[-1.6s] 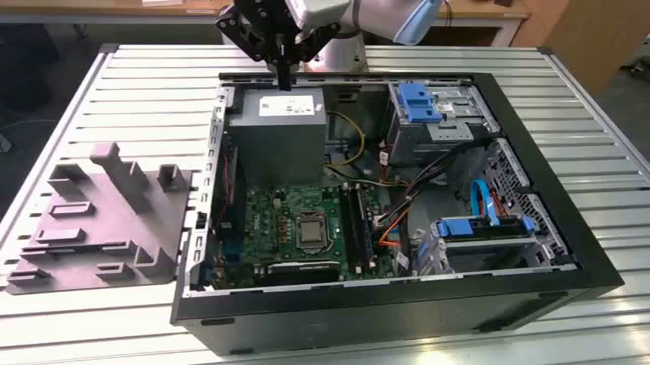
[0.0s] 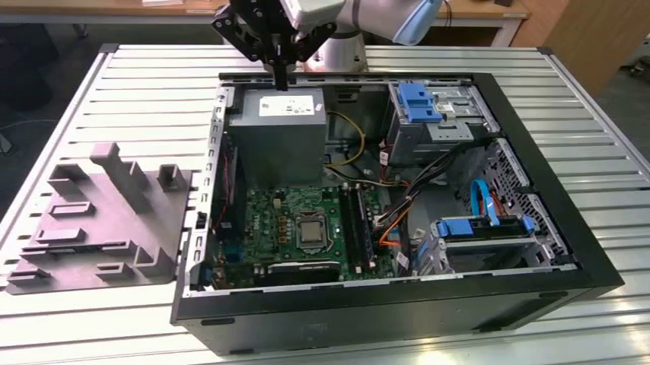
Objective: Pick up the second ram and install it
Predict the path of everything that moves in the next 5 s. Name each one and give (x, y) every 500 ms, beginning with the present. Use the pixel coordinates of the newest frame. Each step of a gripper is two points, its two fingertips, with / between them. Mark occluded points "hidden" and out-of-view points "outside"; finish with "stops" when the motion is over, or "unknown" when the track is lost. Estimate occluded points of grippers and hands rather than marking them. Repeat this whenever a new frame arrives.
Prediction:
gripper: (284, 96)/(284, 96) (277, 97)/(277, 97) (269, 97)/(269, 97) (258, 97)/(258, 97) (245, 98)/(245, 98) (231, 98)/(231, 98) (216, 99)/(216, 99) (200, 100)/(200, 100) (183, 101)/(183, 101) (167, 101)/(167, 101) (152, 102)/(152, 102)

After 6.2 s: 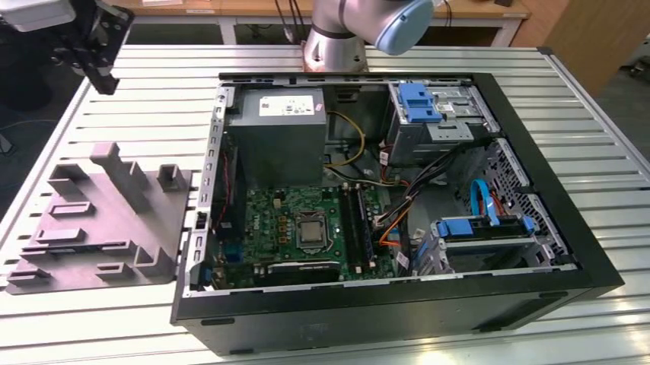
gripper: (115, 104)/(115, 104) (99, 105)/(99, 105) (87, 106)/(87, 106) (83, 108)/(83, 108) (82, 109)/(82, 109) (77, 116)/(77, 116) (74, 125)/(74, 125) (69, 134)/(69, 134) (63, 142)/(63, 142) (60, 146)/(59, 146) (59, 146)/(59, 146)

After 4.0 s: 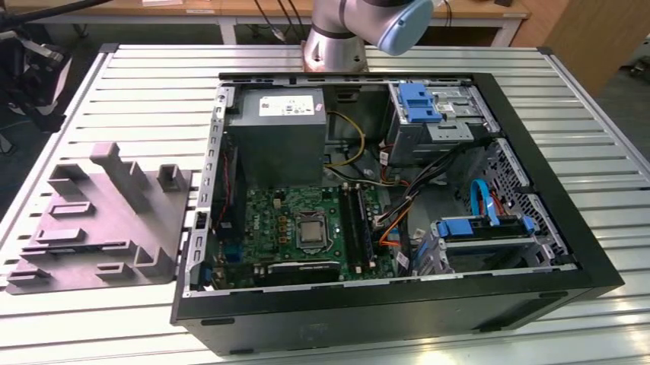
gripper: (63, 142)/(63, 142) (60, 146)/(59, 146) (59, 146)/(59, 146) (59, 147)/(59, 147) (57, 151)/(57, 151) (54, 158)/(54, 158) (49, 165)/(49, 165) (41, 173)/(40, 173) (36, 182)/(36, 182) (37, 192)/(37, 192) (37, 197)/(37, 197)

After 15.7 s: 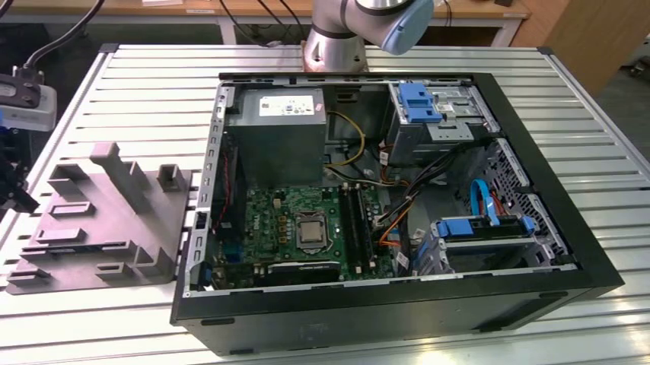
gripper: (39, 221)/(39, 222) (39, 222)/(39, 222) (39, 222)/(39, 223) (39, 223)/(39, 223) (39, 224)/(39, 224) (40, 224)/(40, 224) (43, 227)/(43, 227) (48, 230)/(48, 230) (50, 232)/(50, 232) (52, 234)/(52, 234) (55, 238)/(55, 238)

